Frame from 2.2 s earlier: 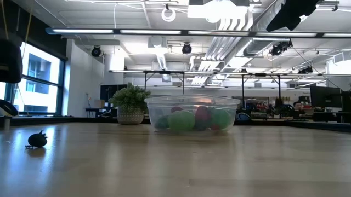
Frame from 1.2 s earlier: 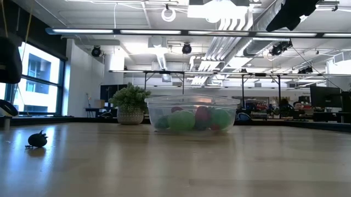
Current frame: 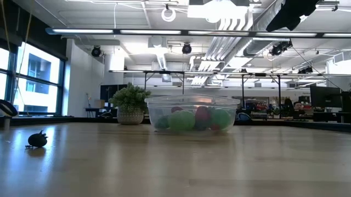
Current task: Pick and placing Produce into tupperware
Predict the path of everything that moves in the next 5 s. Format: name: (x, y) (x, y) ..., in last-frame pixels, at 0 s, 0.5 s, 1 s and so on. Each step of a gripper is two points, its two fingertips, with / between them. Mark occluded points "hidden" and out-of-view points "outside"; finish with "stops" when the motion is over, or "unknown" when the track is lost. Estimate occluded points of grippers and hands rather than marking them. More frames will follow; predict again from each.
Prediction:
small red produce: hidden hidden hidden (198, 54) (193, 88) (190, 109) (190, 109) hidden hidden hidden hidden
robot's left gripper: outside outside outside (200, 54)/(199, 53) (189, 94)/(188, 95) (191, 103)/(189, 105) (191, 103)/(188, 105) (178, 70)/(173, 59) (131, 8)/outside (100, 61)/(64, 55) (94, 106)/(58, 106)

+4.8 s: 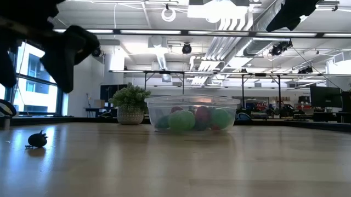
small dark round produce: (37, 140) (37, 140) (37, 140) (37, 140) (37, 140) (37, 140) (34, 141) (33, 141) hidden (198, 15) (195, 56)
robot's left gripper: (93, 96)/(59, 95) (85, 122)/(48, 126) (83, 135)/(49, 140) (84, 142)/(64, 148) (81, 150)/(57, 157) (74, 154)/(50, 161) (68, 155)/(55, 158) (73, 150)/(62, 152) (196, 6)/(193, 0) (209, 1)/outside (188, 89)/(186, 89)

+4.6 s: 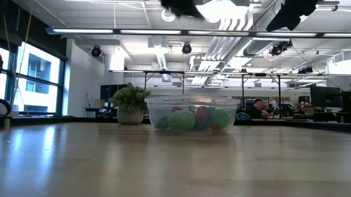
small dark round produce: (198, 15) (194, 66) (191, 108) (191, 108) (191, 108) hidden hidden hidden hidden hidden hidden
robot's left gripper: (203, 19)/(203, 18) (187, 97)/(186, 96) (189, 103)/(188, 103) (190, 102)/(189, 102) (190, 102)/(188, 102) (192, 97)/(189, 95) (186, 51)/(184, 49) outside outside outside (64, 13)/(64, 13)

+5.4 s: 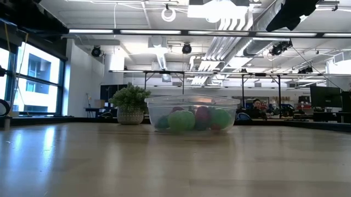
robot's left gripper: (69, 32)/(69, 32) (71, 45)/(71, 45) stops
robot's right gripper: (268, 30)/(267, 31) (268, 30)/(267, 31) (266, 28)/(265, 29) outside outside outside outside/(275, 2) (275, 21)/(274, 23) (270, 62)/(269, 63) stops

